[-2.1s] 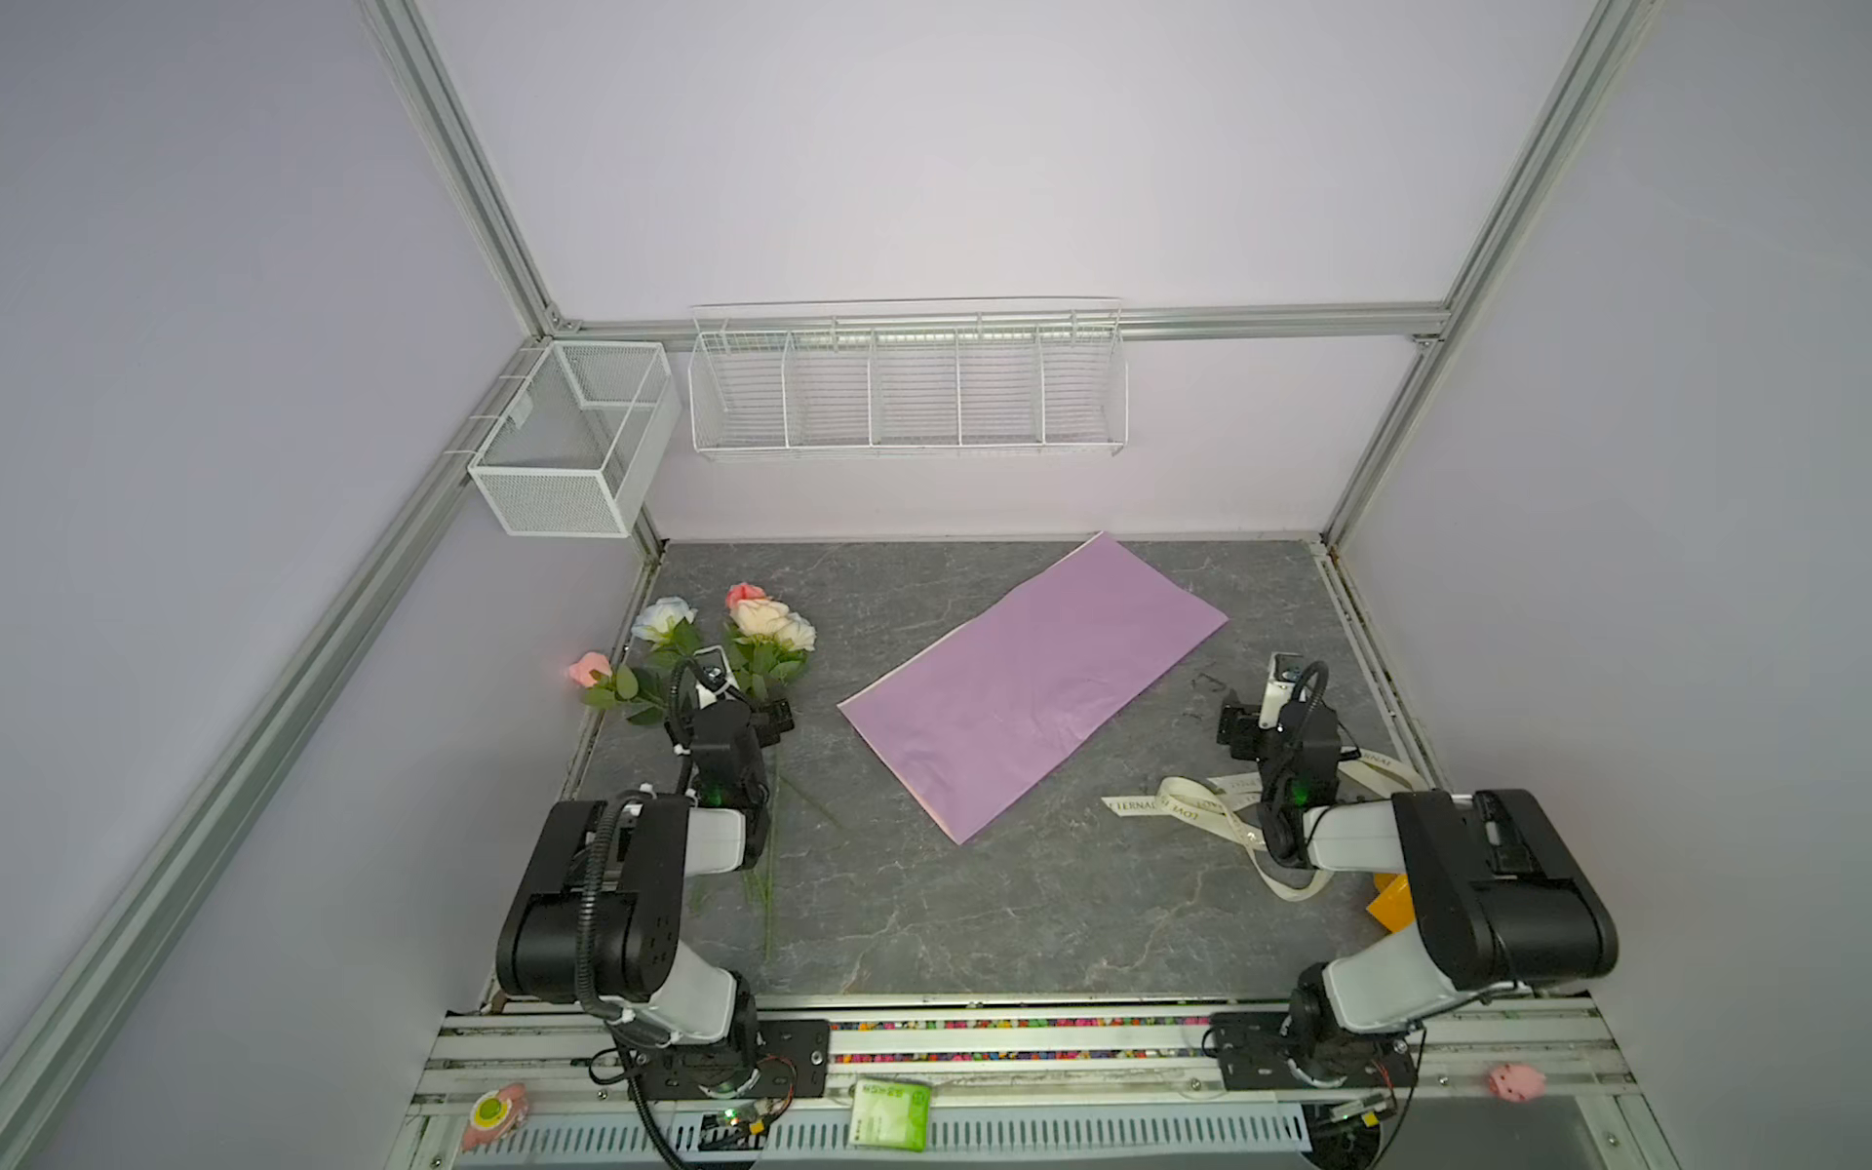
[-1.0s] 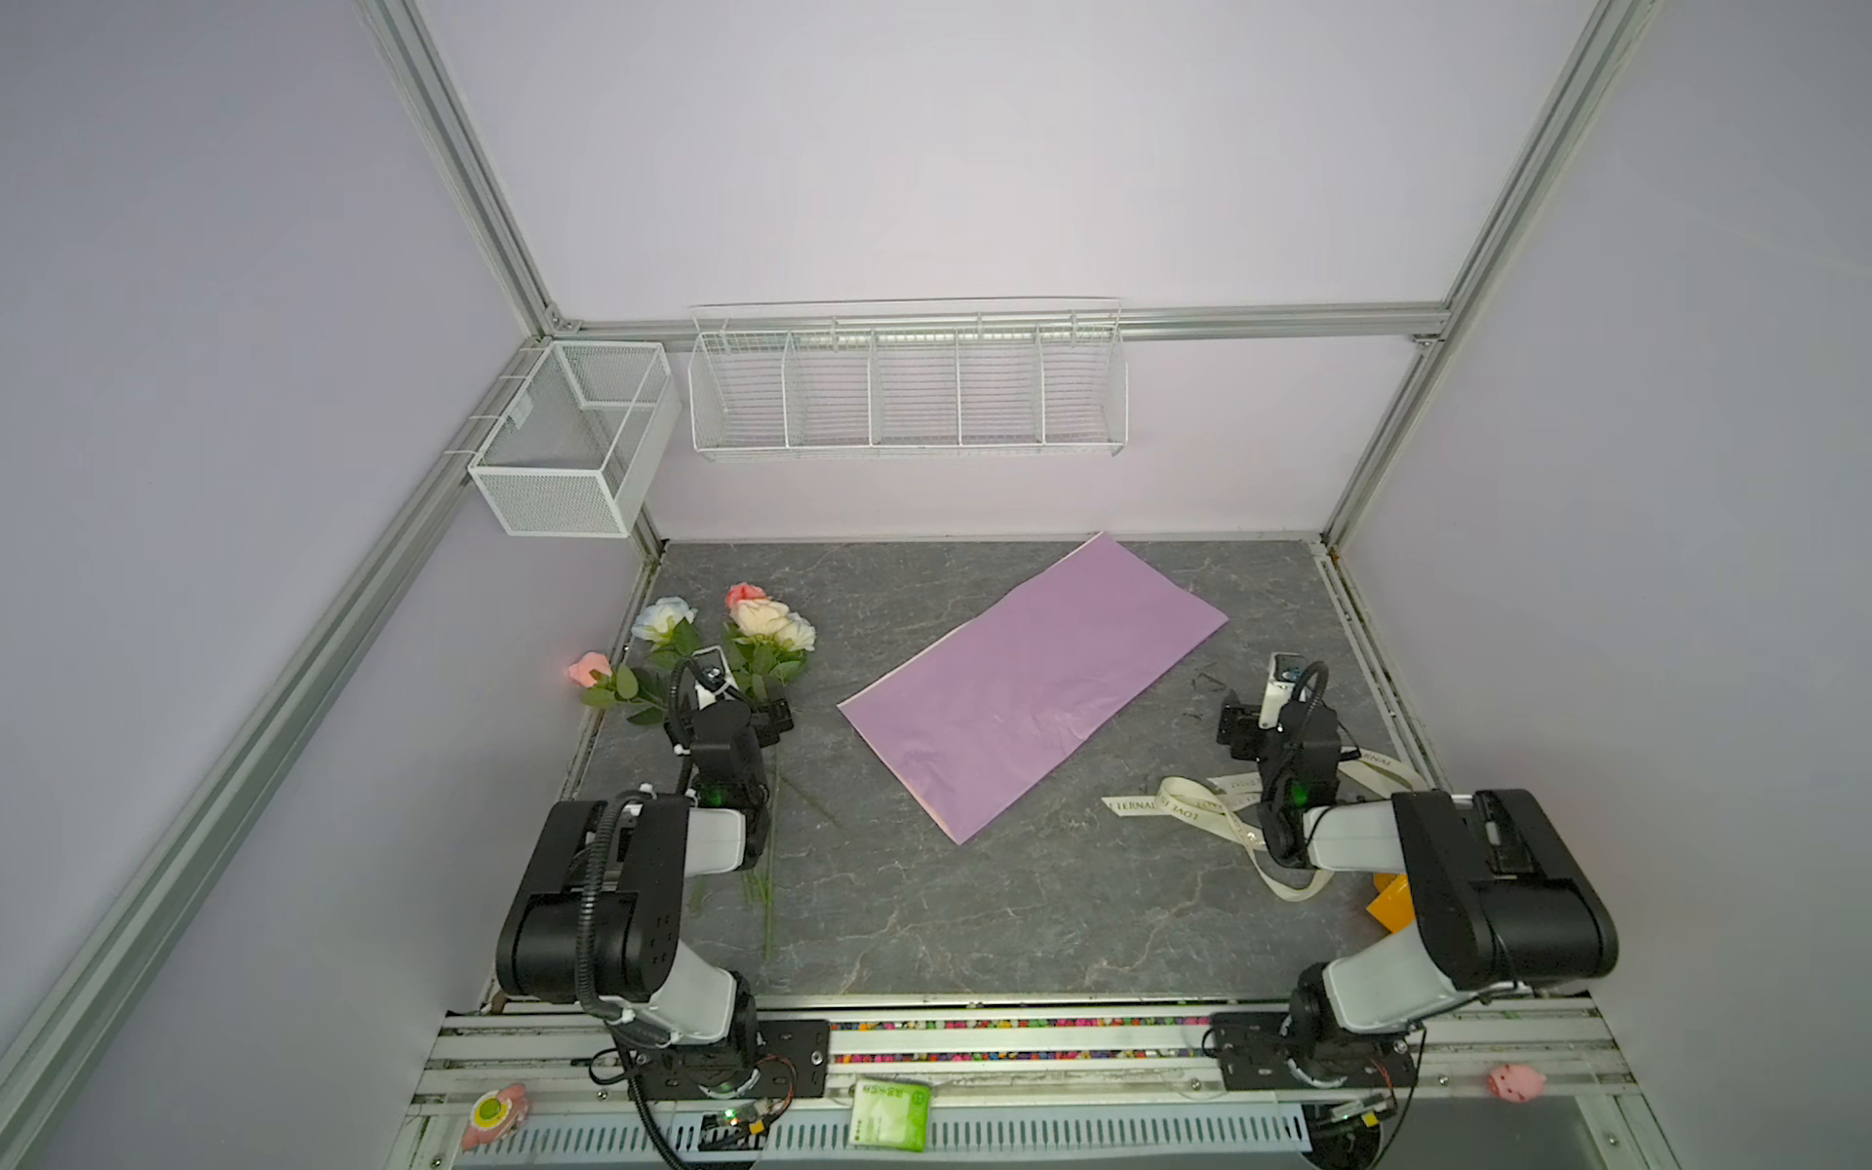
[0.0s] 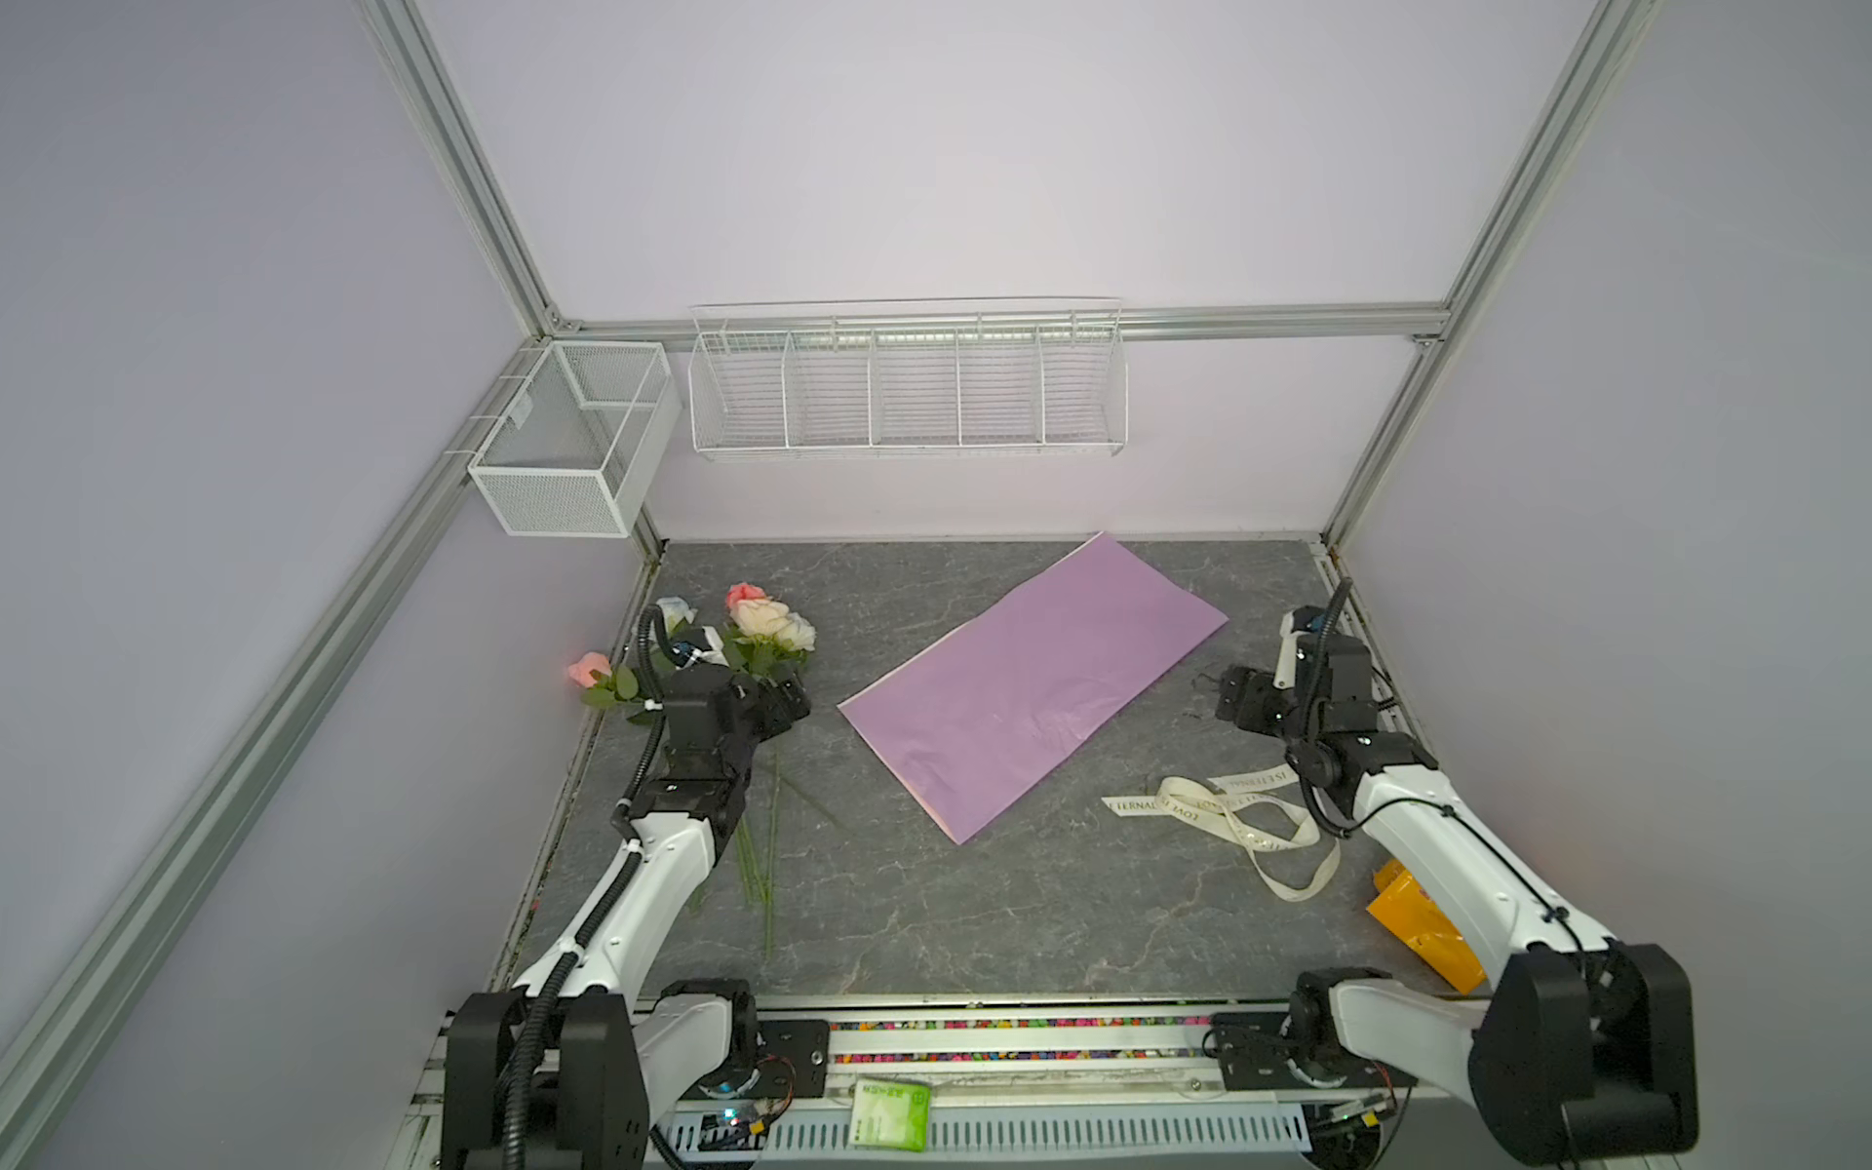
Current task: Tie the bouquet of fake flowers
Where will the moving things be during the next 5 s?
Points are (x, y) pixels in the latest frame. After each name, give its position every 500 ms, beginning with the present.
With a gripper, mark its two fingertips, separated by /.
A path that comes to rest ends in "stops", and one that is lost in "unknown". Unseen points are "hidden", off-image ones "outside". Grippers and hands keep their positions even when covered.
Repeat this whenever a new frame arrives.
coral fake rose: (749, 717) (749, 717) (749, 717) (714, 734) stops
cream ribbon: (1264, 816) (1264, 816) (1264, 816) (1264, 816) (1264, 816) (1271, 817) (1288, 819) (1306, 821) stops
left gripper: (799, 684)/(807, 711) (860, 722)/(869, 755) (842, 717)/(854, 749) (796, 750)/(810, 780) (809, 735)/(820, 764) (828, 720)/(837, 749) (857, 692)/(866, 721) (886, 664)/(895, 693) (910, 680)/(919, 707) (931, 718)/(944, 746) (925, 716)/(939, 741)
right gripper: (1226, 676)/(1220, 711) (1199, 696)/(1196, 728) (1185, 702)/(1179, 731) (1176, 704)/(1161, 731) (1181, 714)/(1165, 744) (1186, 718)/(1173, 747) (1180, 715)/(1166, 743) (1175, 712)/(1158, 739) (1144, 694)/(1134, 721) (1110, 697)/(1139, 729) (1102, 700)/(1132, 730)

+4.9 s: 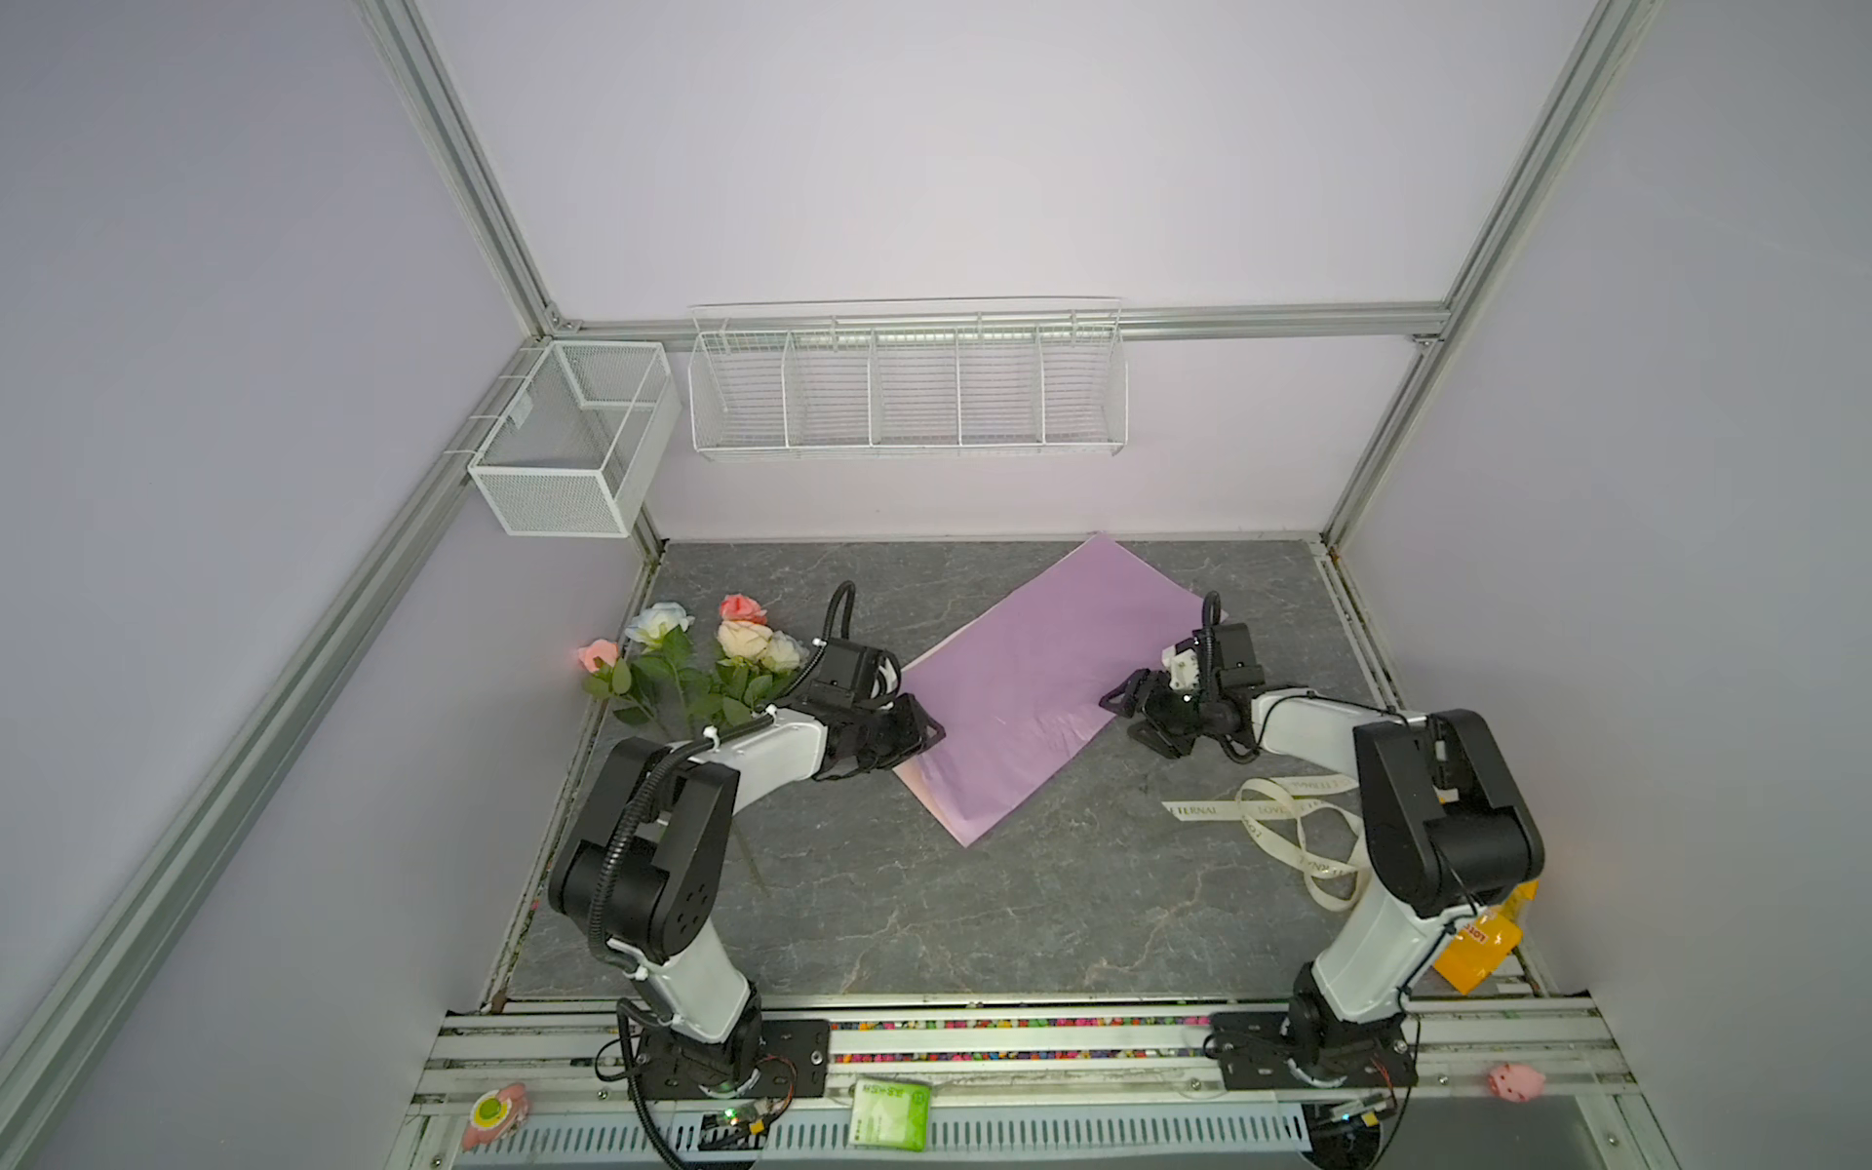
purple and pink wrapping paper: (1030, 684) (1032, 697) (1026, 732) (1007, 749) stops
left gripper: (924, 711)/(939, 737) (927, 735)/(939, 759) (951, 808)/(946, 841) (987, 834)/(978, 872) (948, 769)/(945, 807) (920, 765)/(909, 797) (916, 772)/(904, 801) (929, 766)/(916, 790) (939, 754)/(926, 776) (945, 737)/(930, 763) (924, 743)/(913, 772)
right gripper: (1103, 702)/(1132, 731) (1100, 690)/(1132, 726) (1083, 673)/(1125, 707) (1049, 660)/(1102, 688) (1044, 664)/(1097, 690) (1053, 670)/(1102, 693) (1079, 670)/(1114, 690) (988, 817)/(1013, 853) (934, 888)/(952, 931) (945, 857)/(962, 913) (1009, 839)/(1033, 880)

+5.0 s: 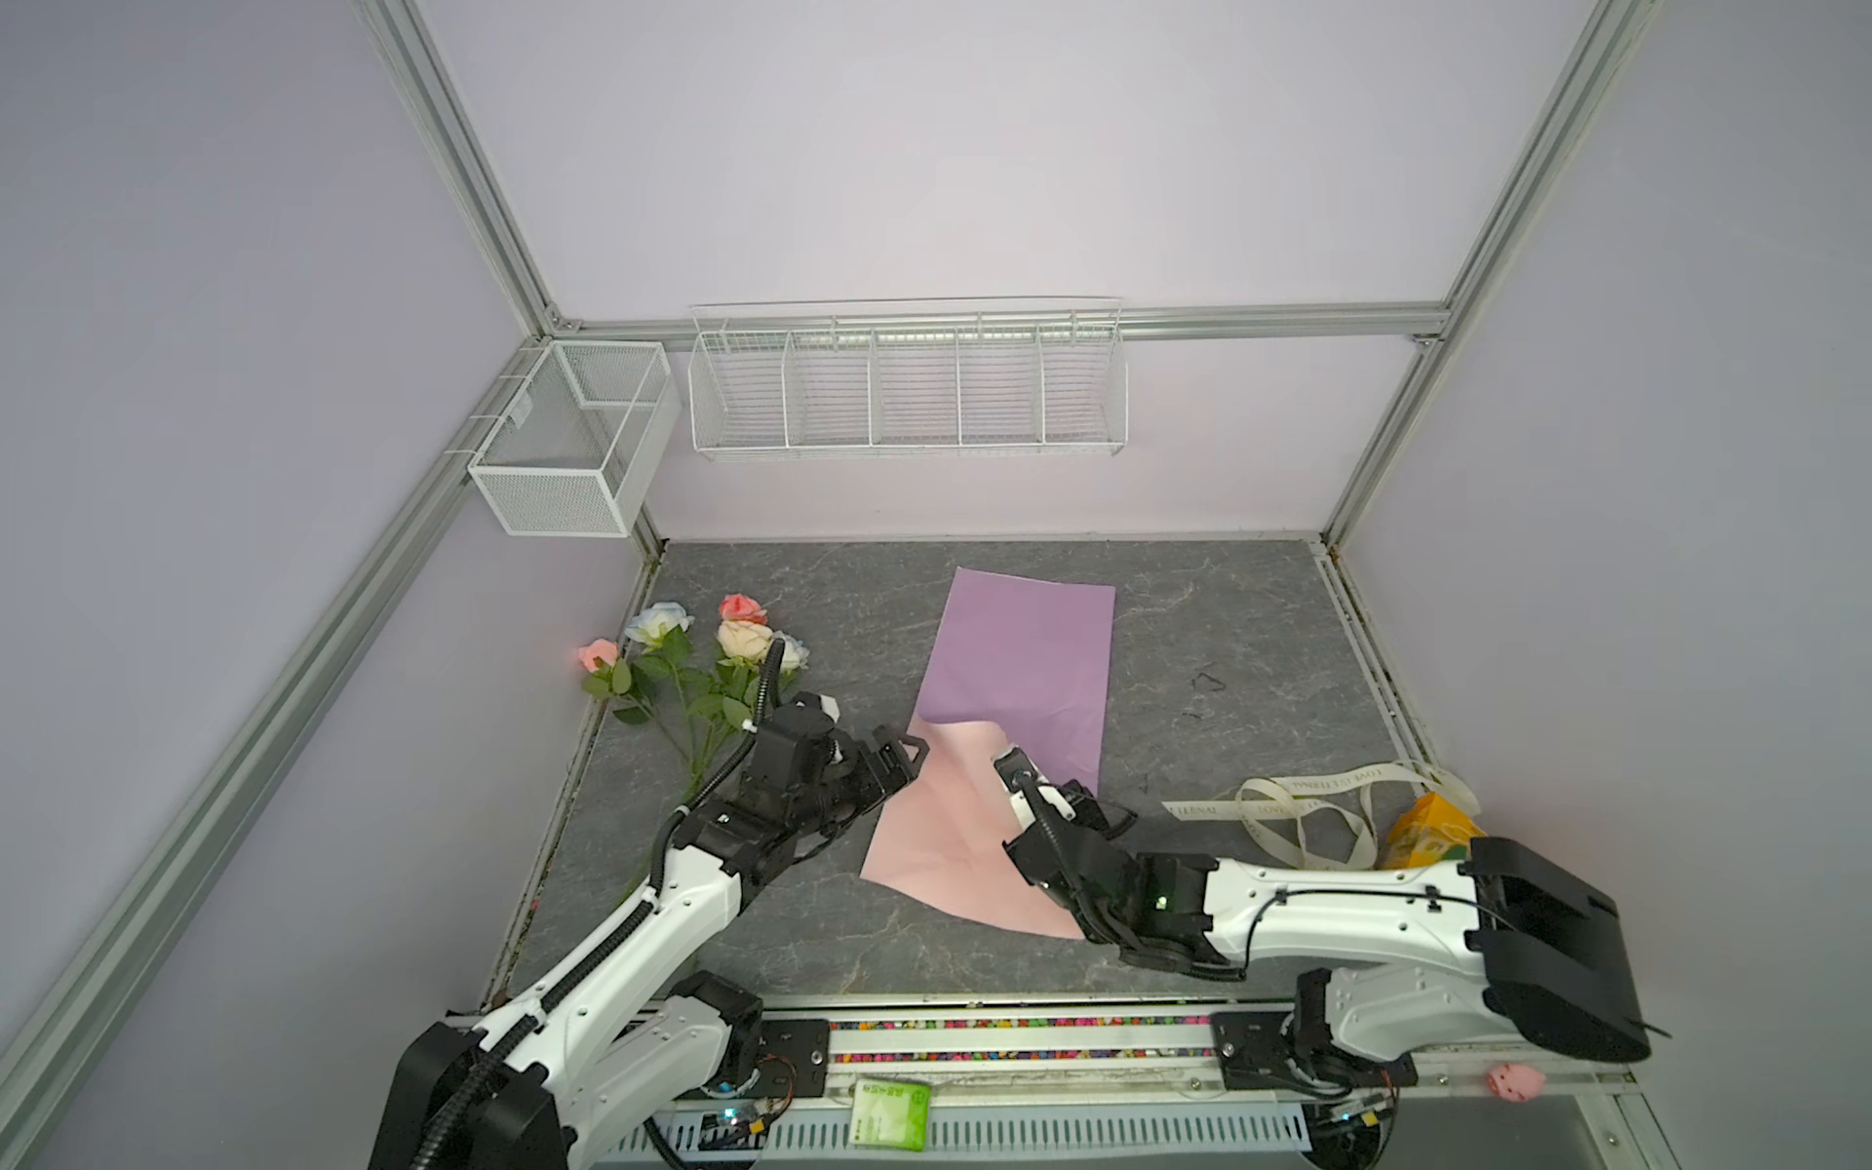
purple and pink wrapping paper: (1000, 755) (1006, 755) (998, 748) (990, 741) (996, 734) (1008, 724) (1021, 711) (1017, 728) (1024, 722) stops
left gripper: (924, 743)/(913, 772) (913, 790)/(907, 810) (914, 772)/(905, 796) (915, 755)/(904, 781) (904, 789)/(890, 821) (901, 826)/(888, 860) (907, 857)/(895, 889) (916, 826)/(907, 865) (888, 760)/(883, 801) (850, 699)/(847, 733) (850, 696)/(844, 727)
right gripper: (1009, 839)/(1033, 880) (1033, 837)/(1047, 875) (1047, 814)/(1058, 853) (1062, 791)/(1068, 832) (1123, 761)/(1125, 797) (1178, 752)/(1175, 783) (1220, 758)/(1214, 787) (1224, 732)/(1216, 761) (1233, 727)/(1225, 756) (1236, 723)/(1230, 752) (1251, 721)/(1245, 752)

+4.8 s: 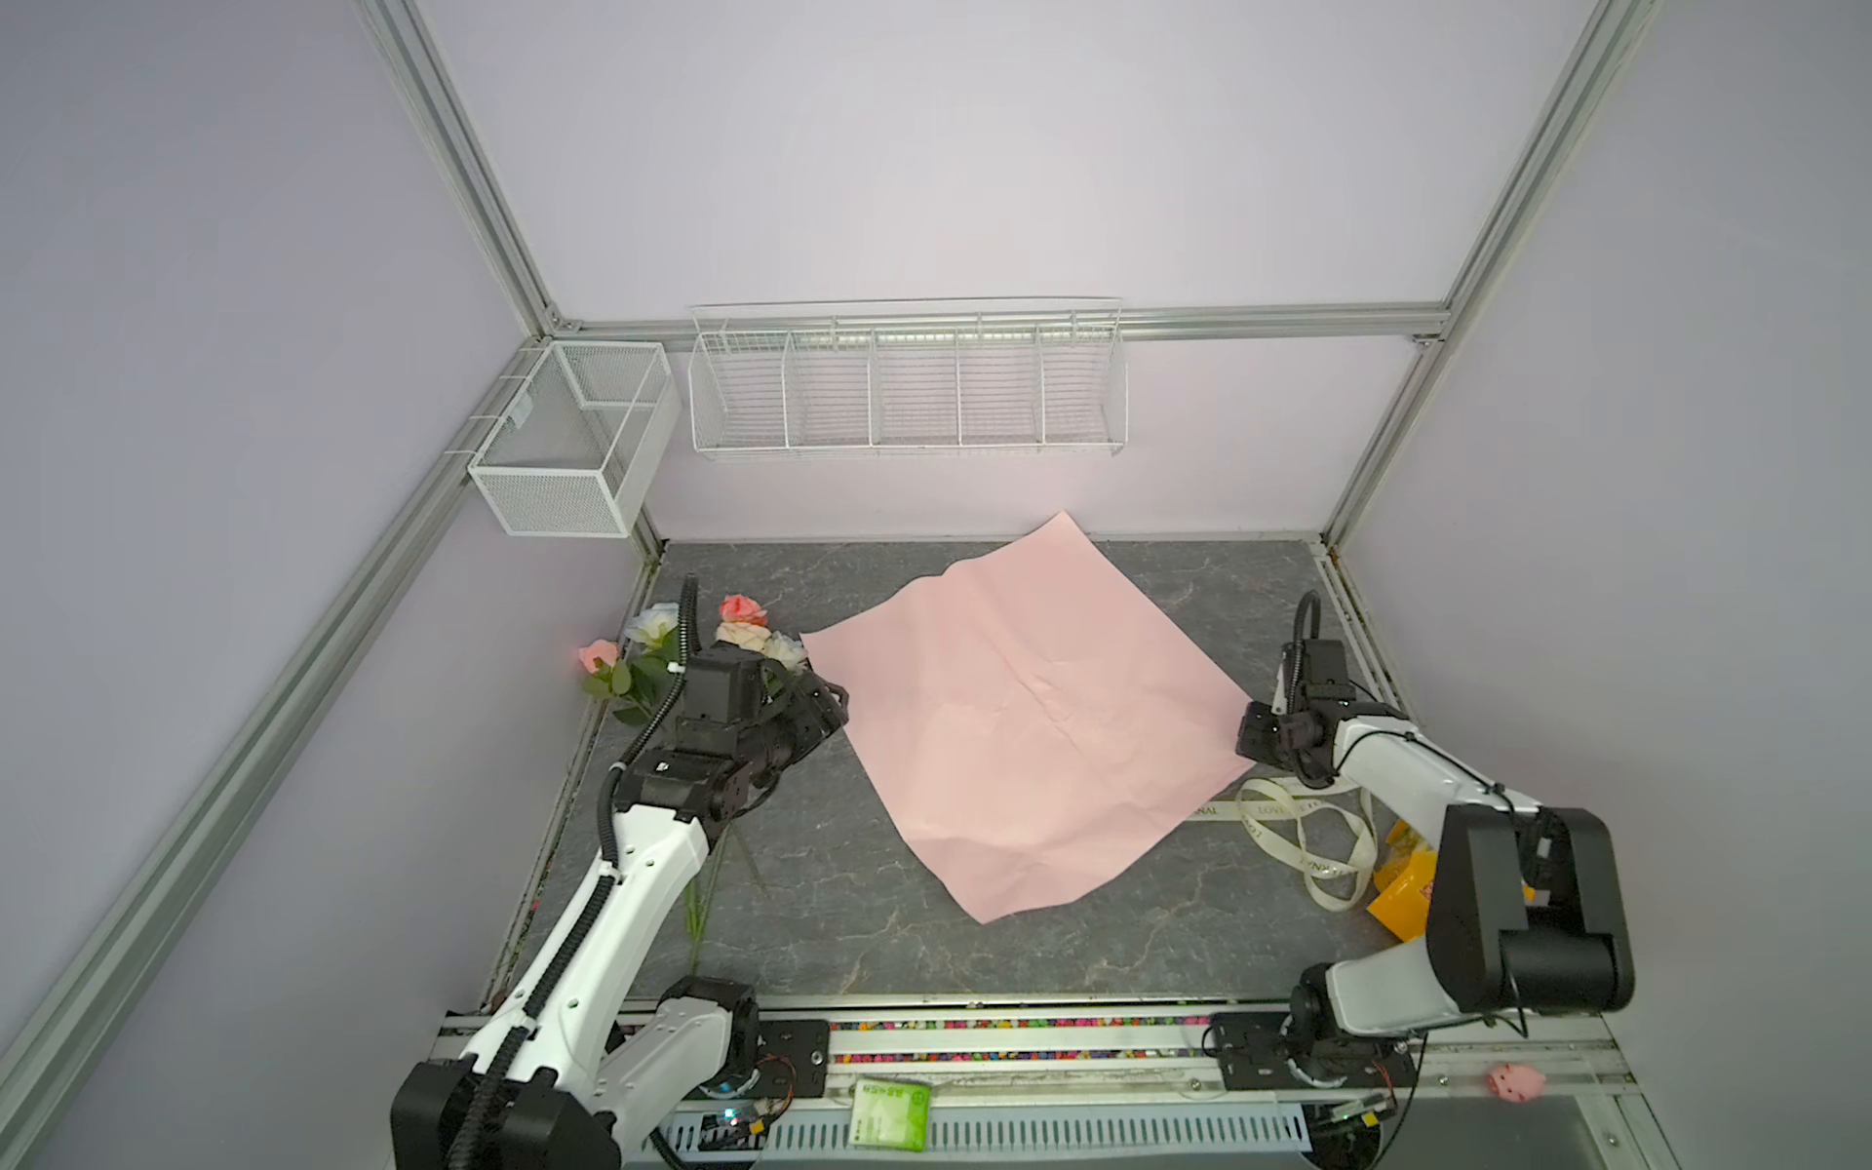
cream fake rose: (734, 749) (734, 749) (734, 749) (734, 749) (734, 749) (734, 749) (737, 750) (781, 765) (911, 661) (1016, 668) (1098, 674)
left gripper: (845, 690)/(839, 722) (858, 706)/(852, 735) (865, 719)/(856, 748) (851, 706)/(845, 736) (802, 687)/(801, 715) (771, 721)/(747, 742) (773, 733)/(747, 756) (789, 714)/(772, 735) (908, 635)/(905, 658) (1010, 631)/(1009, 653) (1093, 633)/(1092, 653)
right gripper: (1246, 722)/(1240, 752) (1256, 719)/(1251, 751) (1189, 714)/(1194, 743) (1167, 754)/(1164, 786) (1168, 741)/(1161, 768) (1098, 720)/(1120, 743) (1082, 719)/(1111, 740) (1084, 714)/(1110, 737) (1116, 711)/(1137, 738) (1146, 718)/(1164, 744) (1167, 722)/(1185, 749)

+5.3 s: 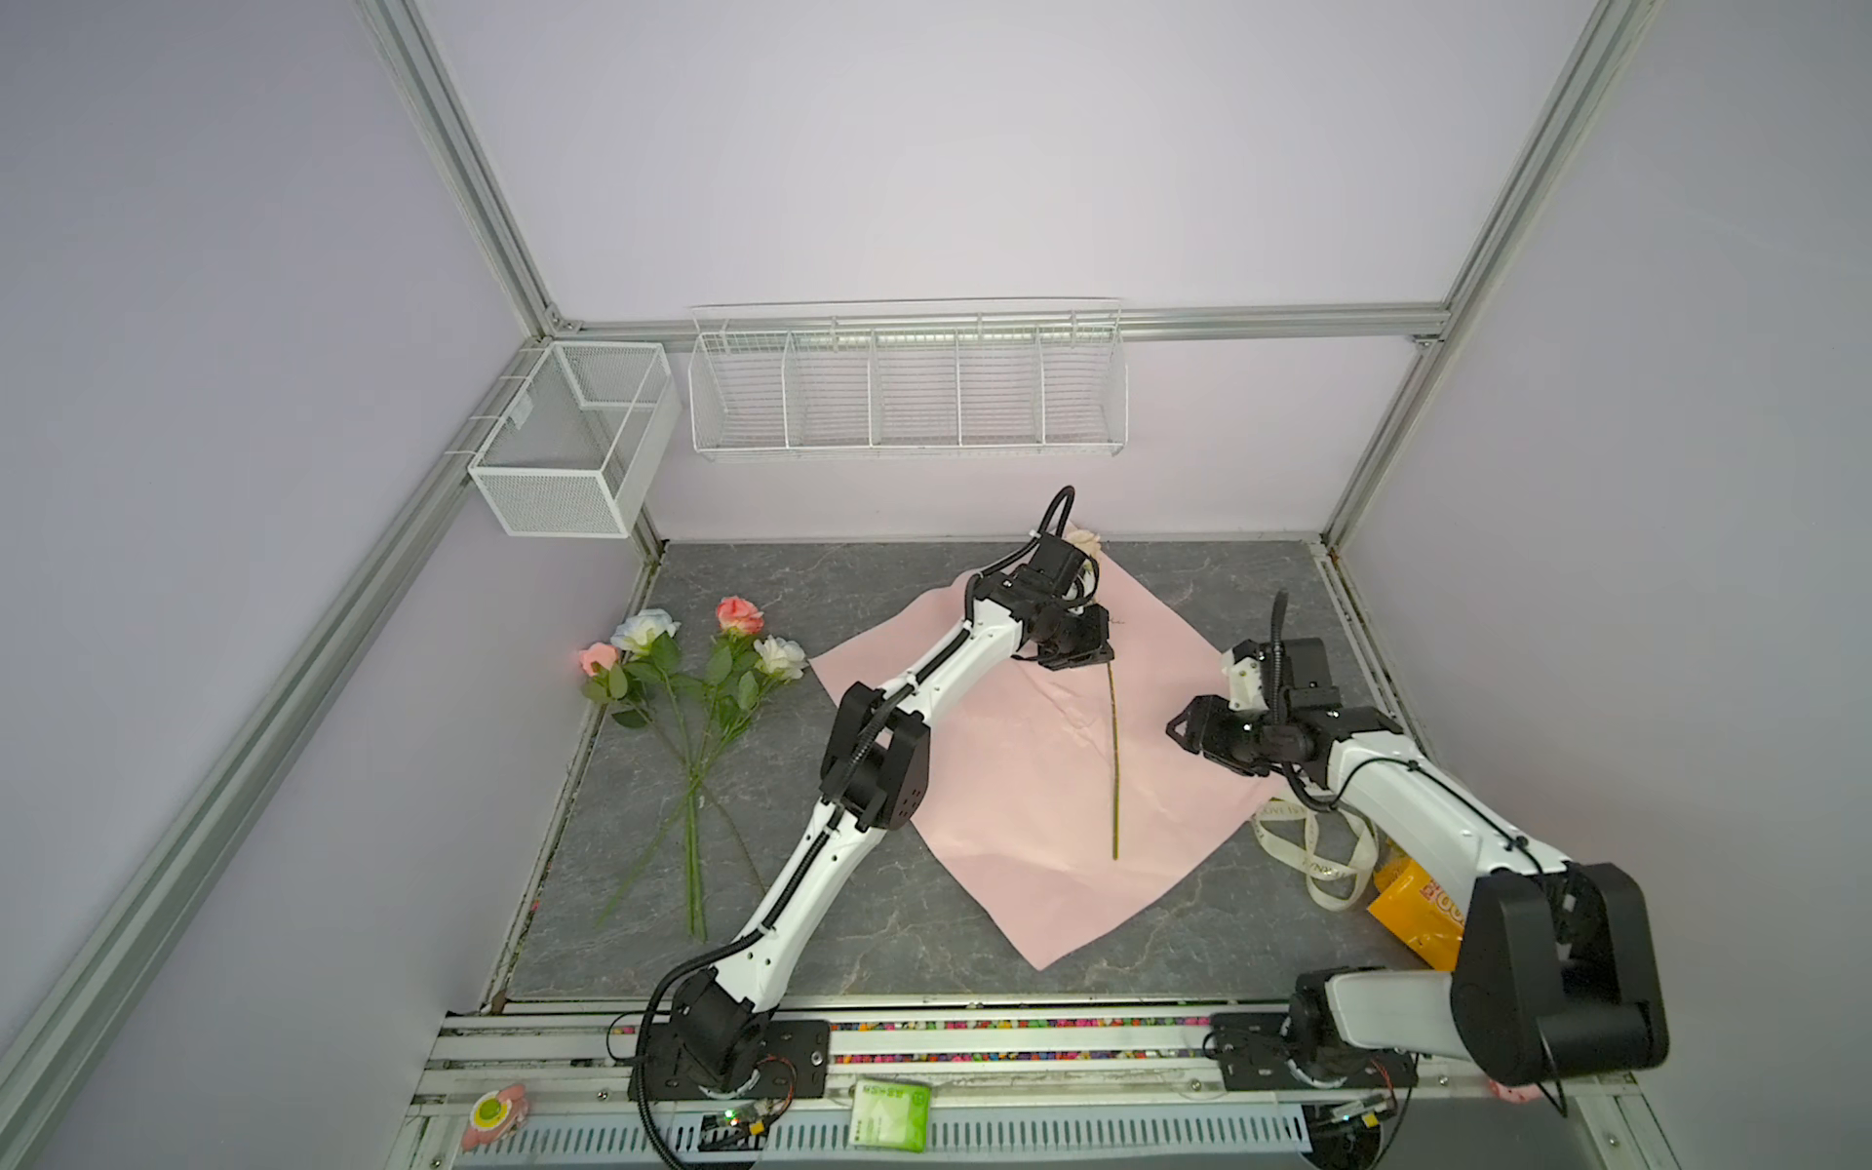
white fake rose: (714, 763) (714, 763) (714, 763) (714, 763) (714, 763) (714, 763) (714, 763) (714, 763) (720, 762) (740, 758) (908, 711)
left gripper: (1109, 641)/(1106, 661) (1116, 653)/(1111, 673) (1103, 636)/(1098, 663) (1086, 613)/(1080, 647) (894, 647)/(883, 680) (758, 715)/(730, 742) (735, 723)/(706, 747) (745, 722)/(722, 745) (767, 728)/(746, 748) (787, 725)/(763, 746) (933, 683)/(920, 703)
right gripper: (1167, 722)/(1185, 749) (1169, 730)/(1187, 756) (1164, 718)/(1185, 748) (1157, 702)/(1182, 737) (1068, 721)/(1098, 756) (987, 754)/(1029, 782) (973, 763)/(1016, 790) (978, 770)/(1019, 796) (995, 762)/(1033, 788) (1041, 731)/(1071, 766) (1109, 724)/(1128, 759)

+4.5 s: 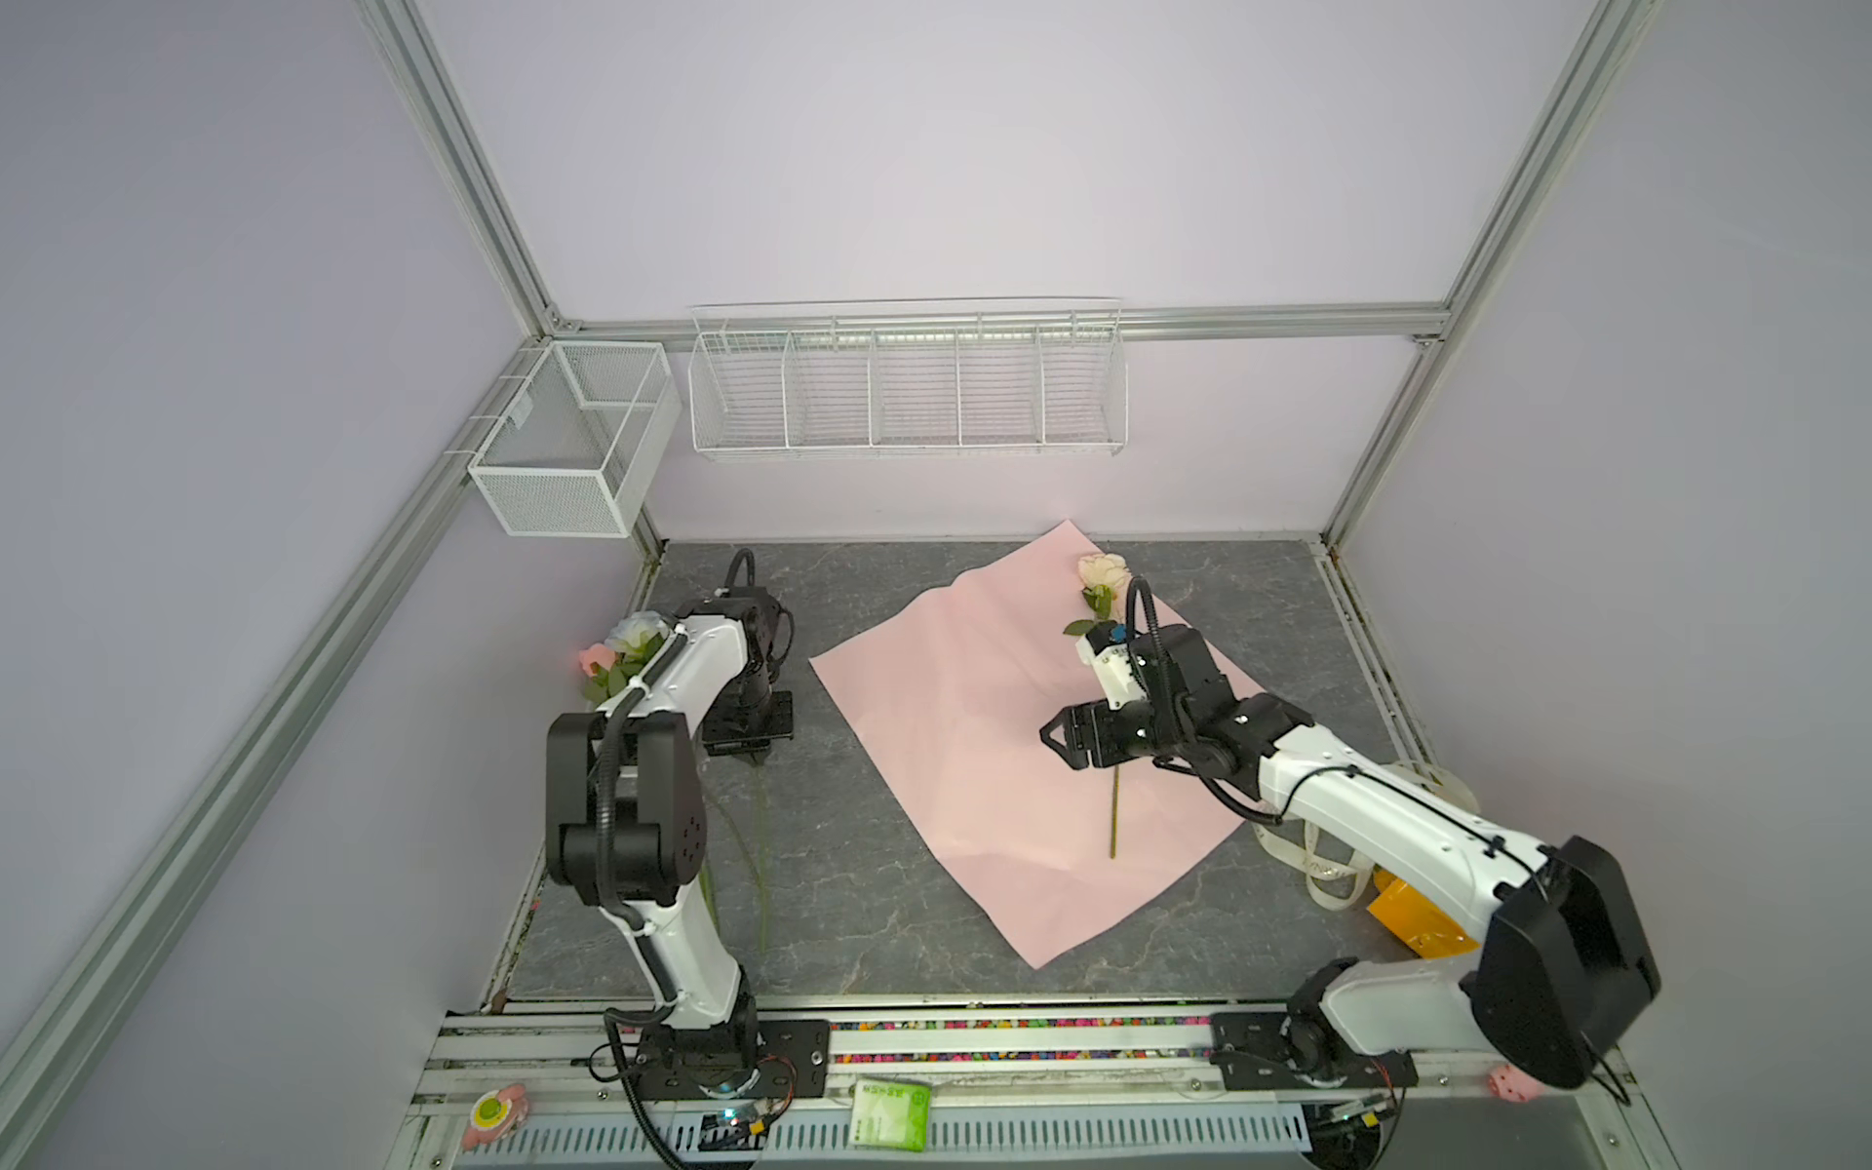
white fake rose: (740, 758) (908, 711) (1076, 664) (1082, 692) stops
left gripper: (787, 725)/(763, 746) (933, 683)/(920, 703) (1079, 641)/(1076, 661) (1086, 665)/(1081, 683) (1091, 670)/(1076, 693) (1038, 623)/(1038, 655) (858, 675)/(840, 706) (712, 715)/(680, 744) (703, 704)/(673, 732) (694, 694)/(667, 721) (694, 692)/(668, 719)
right gripper: (1041, 731)/(1071, 766) (1109, 724)/(1128, 759) (1176, 717)/(1185, 752) (1169, 720)/(1182, 755) (1167, 722)/(1182, 758) (1132, 705)/(1158, 740) (1033, 733)/(1069, 761) (953, 755)/(997, 779) stops

